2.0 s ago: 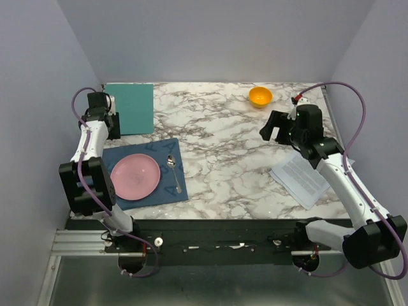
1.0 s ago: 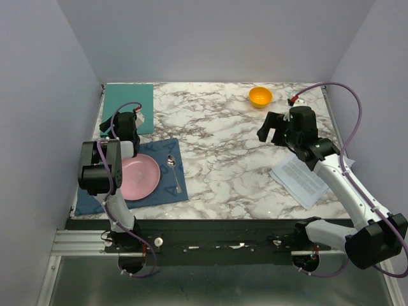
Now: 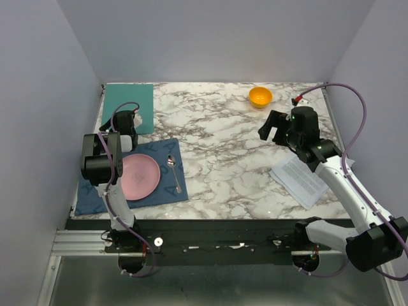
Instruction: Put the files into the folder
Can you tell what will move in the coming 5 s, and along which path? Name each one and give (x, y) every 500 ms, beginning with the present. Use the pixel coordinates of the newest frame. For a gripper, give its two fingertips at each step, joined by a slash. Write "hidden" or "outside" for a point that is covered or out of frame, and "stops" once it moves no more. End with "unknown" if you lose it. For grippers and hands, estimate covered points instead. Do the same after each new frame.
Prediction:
robot's left gripper: (99, 129)/(111, 139) (99, 123)/(110, 133) (102, 117)/(111, 123) (102, 124)/(114, 133) (114, 126)/(133, 130) (108, 133)/(127, 138) (98, 121)/(111, 133) (98, 117)/(108, 129) (96, 114)/(107, 126) (101, 102)/(111, 110) (85, 101)/(104, 108)
robot's right gripper: (260, 130)/(280, 135) (261, 130)/(281, 135) (264, 132)/(283, 138) (263, 131)/(282, 137) (253, 134)/(273, 137) (250, 131)/(271, 132) (249, 132)/(270, 133) (248, 132)/(269, 134) (249, 131)/(269, 133) (251, 129)/(272, 131) (249, 132)/(269, 134)

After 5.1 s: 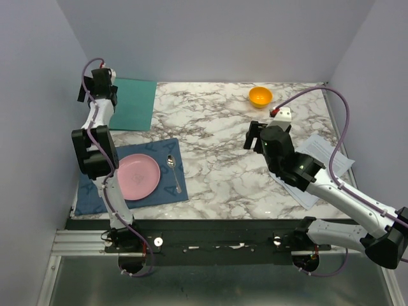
teal folder: (129, 105) (129, 105) (129, 105) (129, 105) (129, 105) (132, 106) (133, 105) (133, 105) (131, 106) (131, 106) (137, 107)
robot's left gripper: (82, 99)/(102, 104) (103, 112)/(122, 112) (102, 118)/(119, 112) (97, 116)/(114, 110) (97, 119)/(115, 114) (115, 119)/(133, 121) (109, 113)/(127, 114) (91, 120)/(109, 118) (93, 122)/(99, 121) (89, 122)/(93, 121) (94, 126)/(98, 126)
robot's right gripper: (248, 132)/(268, 134) (245, 136)/(265, 136) (242, 137)/(261, 136) (238, 140)/(257, 138) (240, 140)/(258, 137) (242, 139)/(261, 137) (247, 140)/(265, 139) (246, 141)/(263, 140) (247, 142)/(262, 141) (246, 143)/(259, 142) (245, 144)/(257, 143)

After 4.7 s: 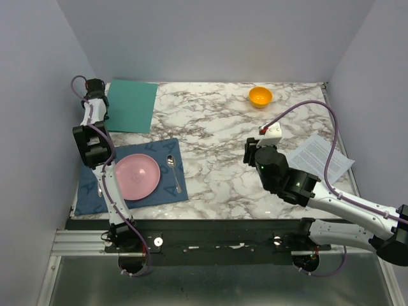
teal folder: (131, 106) (142, 107) (154, 108) (165, 110) (165, 110) (179, 109) (200, 109) (212, 109) stops
robot's left gripper: (90, 125)/(94, 125) (107, 127)/(111, 128) (133, 125)/(137, 127) (96, 90)/(112, 91) (116, 104)/(134, 108) (128, 102)/(143, 110) (157, 102)/(168, 115) (169, 111)/(180, 125) (102, 118)/(123, 124) (107, 133)/(128, 138) (105, 138)/(126, 144)
robot's right gripper: (246, 143)/(259, 142) (246, 145)/(258, 144) (250, 146)/(262, 146) (249, 146)/(262, 146) (251, 148)/(264, 149) (254, 149)/(266, 150) (258, 153)/(270, 155) (235, 156)/(252, 162) (211, 137)/(221, 148) (203, 136)/(208, 146) (202, 131)/(206, 141)

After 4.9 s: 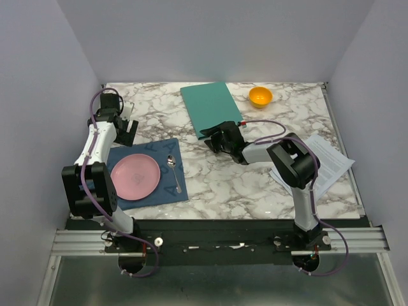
teal folder: (212, 110) (212, 110) (212, 110) (216, 115) (224, 124) (225, 136) (213, 156) (205, 166) stops
robot's left gripper: (106, 139)/(127, 144) (104, 140)/(124, 145) (104, 144)/(124, 149) (101, 142)/(122, 148) (105, 147)/(125, 152) (109, 146)/(129, 150) (107, 144)/(128, 146) (104, 142)/(126, 145) (106, 143)/(128, 146) (109, 152)/(130, 156) (128, 145)/(147, 153)
robot's right gripper: (202, 131)/(206, 141) (202, 130)/(205, 139) (205, 127)/(207, 135) (209, 131)/(209, 131) (218, 134)/(218, 134) (225, 161)/(225, 161) (202, 187)/(202, 187) (183, 202)/(192, 191) (212, 178)/(232, 171) (276, 164)/(294, 171) (292, 166)/(312, 178)

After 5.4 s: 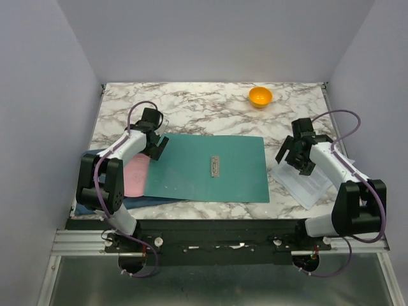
printed paper sheet: (312, 170) (312, 170) (312, 171) (312, 171) (307, 171) (307, 171) (309, 171) (309, 171) (308, 171) (297, 170) (261, 167)
printed paper sheet: (312, 172) (312, 172) (312, 172) (312, 173) (309, 173) (309, 173) (310, 173) (310, 173) (310, 173) (299, 172) (262, 169)
robot's left gripper: (135, 148)/(153, 157) (133, 146)/(151, 155) (128, 142)/(147, 152) (124, 140)/(144, 150) (121, 140)/(141, 150) (121, 139)/(141, 149) (119, 141)/(139, 150) (118, 142)/(138, 152) (117, 142)/(137, 152) stops
robot's right gripper: (281, 163)/(300, 173) (273, 164)/(290, 171) (274, 168)/(282, 171) (274, 172)/(274, 172) (272, 171)/(272, 171) (264, 171)/(276, 172) (268, 178)/(275, 178) (271, 178)/(276, 178) (273, 178)/(273, 178) (265, 176)/(265, 176) (227, 183)/(227, 183)

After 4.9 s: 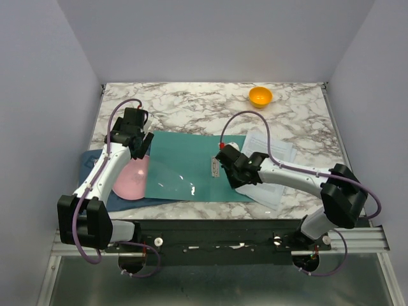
printed paper sheet: (265, 168) (244, 164) (244, 164) (244, 164) (243, 164) (242, 164) (241, 164) (242, 165) (240, 162) (235, 154) (229, 152)
printed paper sheet: (266, 170) (246, 166) stops
robot's left gripper: (114, 142)/(134, 151) (113, 142)/(133, 151) (113, 142)/(133, 151) (113, 143)/(133, 153) (112, 147)/(132, 157) (111, 151)/(130, 162) (111, 156)/(129, 168) stops
robot's right gripper: (234, 183)/(234, 183) (227, 167)/(248, 163) (257, 150)/(269, 153) (257, 152)/(268, 156) (260, 151)/(271, 155) (259, 152)/(267, 156) (258, 155)/(267, 159) (260, 156)/(270, 160) (263, 156)/(263, 156) (242, 126)/(242, 126) (223, 139)/(223, 139)

